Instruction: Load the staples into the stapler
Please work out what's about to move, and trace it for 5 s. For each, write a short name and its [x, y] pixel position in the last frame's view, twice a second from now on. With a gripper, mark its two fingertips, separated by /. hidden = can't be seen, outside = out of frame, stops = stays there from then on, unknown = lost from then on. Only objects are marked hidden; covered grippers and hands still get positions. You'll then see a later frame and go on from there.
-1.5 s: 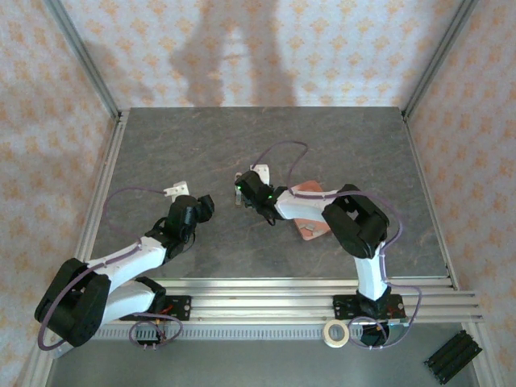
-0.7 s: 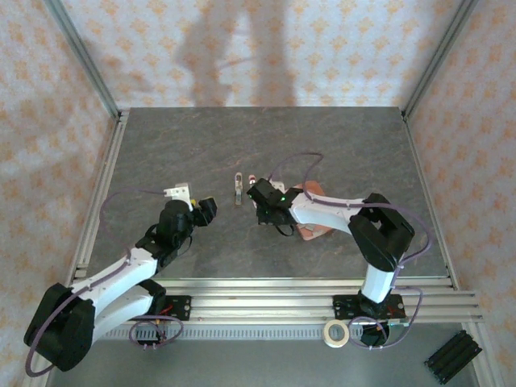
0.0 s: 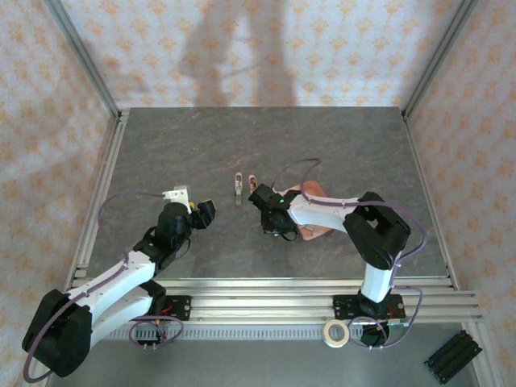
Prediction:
robot's right gripper: [273, 227]/[277, 227] [265, 221]/[274, 221] [272, 226]/[281, 226] [272, 229]/[279, 229] [272, 229]/[278, 229] [273, 228]/[277, 228] [271, 208]/[275, 208] [255, 193]/[259, 192] stops

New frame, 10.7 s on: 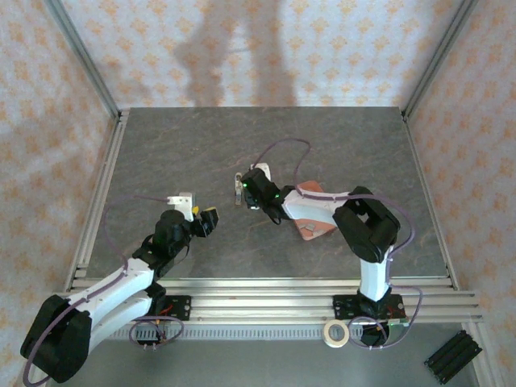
robot's left gripper: [198, 207]/[214, 208] [198, 207]/[214, 208] [198, 207]/[214, 208] [198, 207]/[214, 208] [198, 207]/[214, 208] [204, 204]/[220, 205] [210, 206]/[225, 207] stops
robot's right gripper: [253, 191]/[257, 191] [254, 193]/[257, 193] [256, 195]/[259, 195] [254, 196]/[261, 195] [253, 184]/[263, 183] [291, 182]/[301, 184] [310, 199]/[318, 201] [301, 208]/[308, 209] [297, 204]/[304, 205] [298, 204]/[303, 204] [291, 196]/[295, 197]

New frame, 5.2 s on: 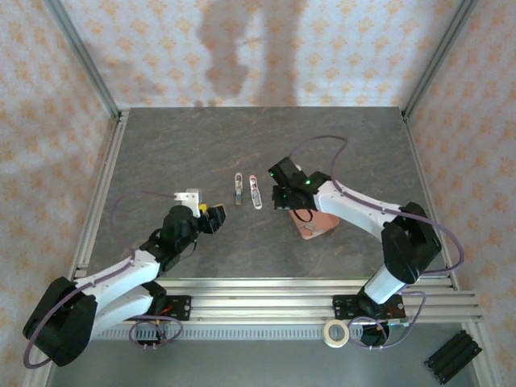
robot's left gripper: [206, 205]/[222, 206] [186, 213]/[203, 207] [184, 218]/[201, 212] stops
robot's right gripper: [281, 199]/[285, 199] [244, 220]/[248, 219] [247, 232]/[251, 231] [251, 238]/[259, 236] [248, 229]/[256, 228] [248, 233]/[256, 231] [250, 234]/[256, 233] [251, 232]/[255, 232] [244, 206]/[248, 205] [240, 191]/[244, 191] [236, 191]/[239, 191]

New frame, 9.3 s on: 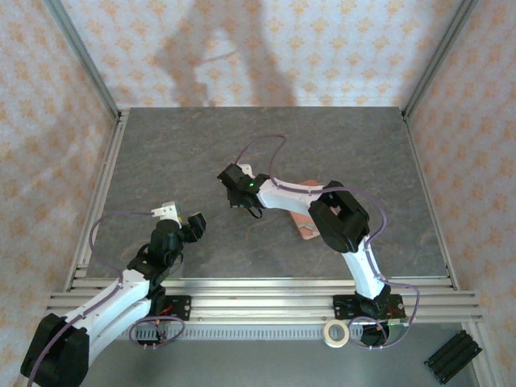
robot's left gripper: [180, 218]/[199, 214] [180, 218]/[199, 214] [185, 210]/[204, 207] [207, 199]/[226, 198] [232, 168]/[248, 173] [237, 165]/[251, 173] [240, 173]/[250, 181] [241, 180]/[251, 187] [246, 192]/[255, 200] [238, 183]/[249, 188] [232, 193]/[242, 195]
robot's right gripper: [239, 196]/[242, 196] [237, 197]/[244, 196] [242, 185]/[251, 185] [265, 194]/[274, 195] [271, 191]/[283, 191] [279, 193]/[291, 193] [280, 193]/[293, 193] [280, 193]/[294, 194] stops

